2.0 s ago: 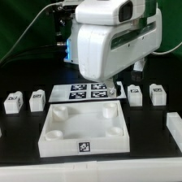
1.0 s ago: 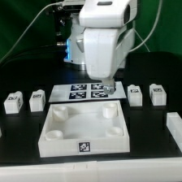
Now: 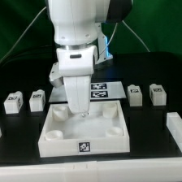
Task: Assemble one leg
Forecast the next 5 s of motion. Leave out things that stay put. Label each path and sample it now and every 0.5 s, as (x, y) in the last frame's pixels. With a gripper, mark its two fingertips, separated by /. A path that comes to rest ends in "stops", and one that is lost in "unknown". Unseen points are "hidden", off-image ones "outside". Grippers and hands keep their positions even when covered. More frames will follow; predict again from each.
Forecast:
white square tabletop: (84, 129) (84, 130) (82, 130) (82, 130) (95, 136) (125, 140) (133, 140) (134, 140) (135, 140) stops
robot gripper: (84, 117)/(84, 98) (83, 113)/(84, 104) (83, 110)/(83, 107) (83, 110)/(83, 107) (92, 115)/(93, 111) (118, 118)/(118, 115) (125, 121)/(124, 114) (126, 125)/(124, 111) (127, 128)/(124, 109) (127, 128)/(124, 108) (132, 120)/(140, 103)

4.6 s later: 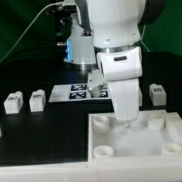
white table leg with tags: (158, 95) (158, 95) (158, 95) (158, 95) (158, 95) (158, 95) (158, 95) (158, 95) (158, 95) (159, 95) (157, 88)
robot gripper: (127, 128)/(124, 108) (134, 118)/(144, 101) (141, 107)/(164, 95) (145, 100)/(177, 91) (146, 98)/(179, 92) (145, 97)/(178, 92) (144, 96)/(177, 93) (144, 96)/(176, 93) (144, 97)/(171, 95) (151, 97)/(167, 95) (149, 89)/(165, 87)

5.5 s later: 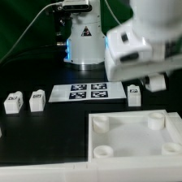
white table leg with tags: (155, 82) (150, 70) (155, 70) (161, 79) (166, 98) (171, 117) (171, 124) (173, 129) (173, 128) (172, 126) (172, 126)
robot gripper: (147, 82)/(163, 79) (140, 65)/(160, 60) (142, 60)/(167, 55) (147, 68)/(172, 63) (152, 87)/(177, 82) (158, 106)/(180, 102) (158, 112)/(180, 107) (160, 118)/(180, 113) (159, 118)/(180, 113) (149, 120)/(180, 113) (149, 119)/(180, 112)

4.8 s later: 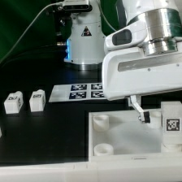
robot gripper: (148, 121)/(180, 113) (149, 116)/(180, 109) (145, 120)/(180, 112) (150, 124)/(180, 114) (159, 123)/(180, 118) (159, 122)/(180, 121) (160, 120)/(180, 126) (167, 117)/(179, 131) (169, 115)/(175, 136) (161, 116)/(179, 133) (153, 120)/(180, 128)

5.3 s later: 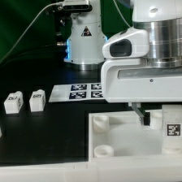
robot gripper: (148, 124)/(180, 124) (158, 122)/(180, 127) (165, 119)/(176, 133) (164, 118)/(178, 137) (156, 122)/(180, 133) (153, 129)/(180, 129) (158, 131)/(180, 132) (161, 128)/(176, 138) (166, 123)/(172, 143) (161, 121)/(180, 137) (159, 124)/(180, 135)

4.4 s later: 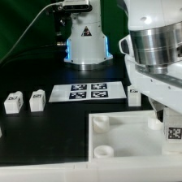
robot gripper: (161, 120)/(180, 138) (159, 124)/(180, 136) (158, 127)/(180, 134) (161, 128)/(178, 136) (169, 125)/(171, 143) (167, 124)/(170, 142) (159, 124)/(176, 134) (150, 125)/(180, 126) (160, 125)/(180, 127) (161, 122)/(178, 134) (164, 120)/(174, 135)

